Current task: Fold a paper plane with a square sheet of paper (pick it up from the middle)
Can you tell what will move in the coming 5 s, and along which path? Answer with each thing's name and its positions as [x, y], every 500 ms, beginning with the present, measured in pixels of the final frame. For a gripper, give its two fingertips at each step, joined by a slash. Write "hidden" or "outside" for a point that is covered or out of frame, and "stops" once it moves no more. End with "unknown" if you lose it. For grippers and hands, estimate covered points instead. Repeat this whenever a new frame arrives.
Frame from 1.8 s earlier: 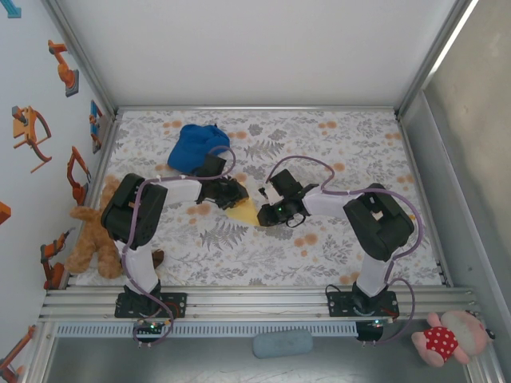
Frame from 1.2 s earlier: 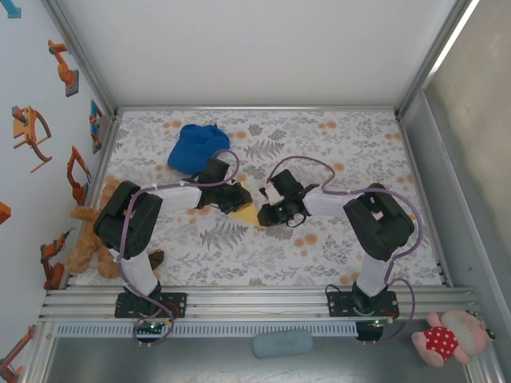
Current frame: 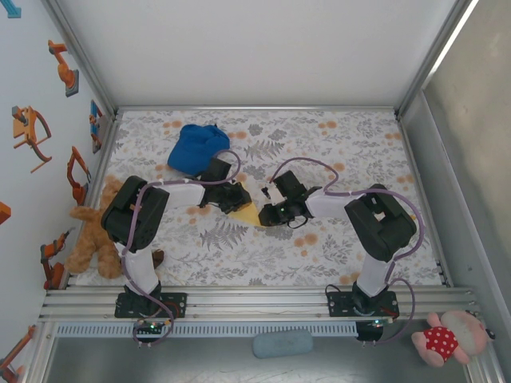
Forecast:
robot's right gripper: [260, 222]/[262, 221] [259, 222]/[263, 221] [254, 213]/[256, 213] [252, 215]/[252, 215] [254, 219]/[255, 219] [259, 223]/[260, 223] [261, 223]/[261, 223] [261, 220]/[269, 218] [263, 225]/[267, 224] stops

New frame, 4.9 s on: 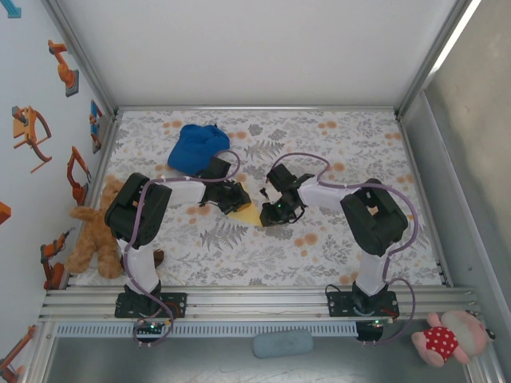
robot's left gripper: [248, 206]/[250, 204] [248, 206]/[250, 204] [248, 206]/[250, 204] [248, 206]/[250, 205] [248, 206]/[249, 205] [248, 206]/[250, 204] [248, 206]/[250, 204] [247, 205]/[249, 203] [229, 194]/[231, 193] [215, 186]/[217, 184] [214, 188]/[222, 181]
robot's right gripper: [263, 225]/[267, 224] [265, 225]/[267, 225] [261, 217]/[265, 216] [254, 219]/[254, 219] [256, 220]/[256, 220] [269, 227]/[269, 227] [255, 215]/[255, 215] [256, 216]/[256, 216] [256, 216]/[256, 216] [256, 216]/[256, 216] [254, 194]/[261, 194]

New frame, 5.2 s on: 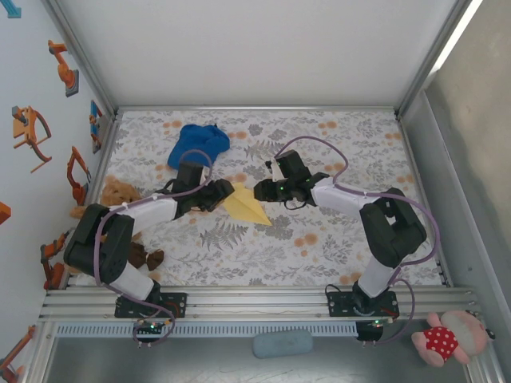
yellow folded paper: [244, 204] [242, 201] [241, 198] [226, 193] [204, 190] [201, 185] [209, 183] [218, 193] [226, 200] [233, 202] [239, 203]
robot's left gripper: [224, 198]/[233, 191] [240, 199]/[246, 194] [245, 191]/[247, 190] [230, 173]/[232, 172] [206, 175]/[208, 175] [215, 176]/[216, 177] [229, 185]/[231, 187] [232, 191]/[236, 194] [239, 192]/[249, 196] [250, 190]/[266, 192] [238, 206]/[252, 204]
robot's right gripper: [255, 194]/[263, 194] [259, 192]/[266, 193] [264, 190]/[271, 190] [280, 179]/[287, 180] [291, 182]/[298, 183] [319, 189]/[326, 191] [328, 194]/[336, 197] [329, 194]/[336, 197] [329, 194]/[336, 197] [329, 194]/[337, 197] [322, 197]/[331, 201]

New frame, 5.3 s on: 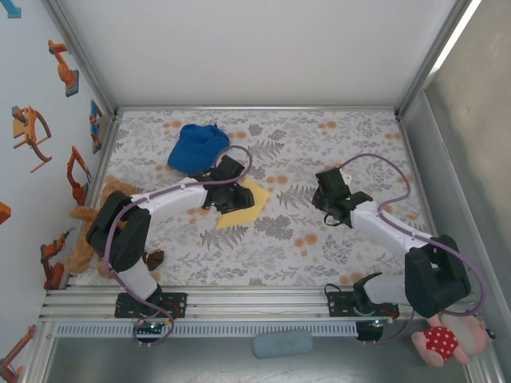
yellow folded paper: [243, 203] [237, 202] [237, 201] [248, 201] [257, 202] stops
robot's left gripper: [237, 206]/[250, 204] [231, 204]/[244, 200] [230, 205]/[241, 199] [251, 208]/[258, 204] [252, 208]/[259, 204] [251, 207]/[258, 203] [246, 205]/[256, 201] [245, 207]/[255, 210] [249, 205]/[260, 211] [252, 205]/[262, 213] [255, 207]/[260, 212]
robot's right gripper: [320, 197]/[328, 200] [313, 196]/[321, 199] [290, 197]/[298, 201] [278, 201]/[284, 207] [269, 207]/[274, 212] [265, 203]/[268, 207] [267, 206]/[267, 206] [267, 201]/[267, 201] stops

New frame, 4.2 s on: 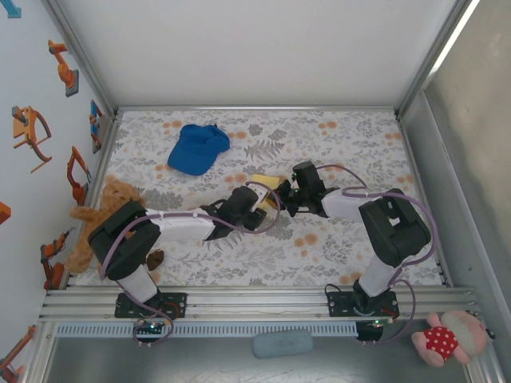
robot's left gripper: [252, 204]/[262, 212] [252, 206]/[261, 213] [255, 208]/[259, 212] [257, 212]/[258, 212] [260, 210]/[260, 210] [263, 212]/[263, 212] [263, 213]/[263, 213] [262, 212]/[265, 212] [254, 208]/[262, 208] [253, 212]/[266, 214] [253, 215]/[265, 216]
robot's right gripper: [266, 200]/[266, 200] [267, 200]/[267, 200] [269, 197]/[273, 204] [287, 189]/[295, 197] [280, 193]/[293, 199] [268, 193]/[283, 197] stops

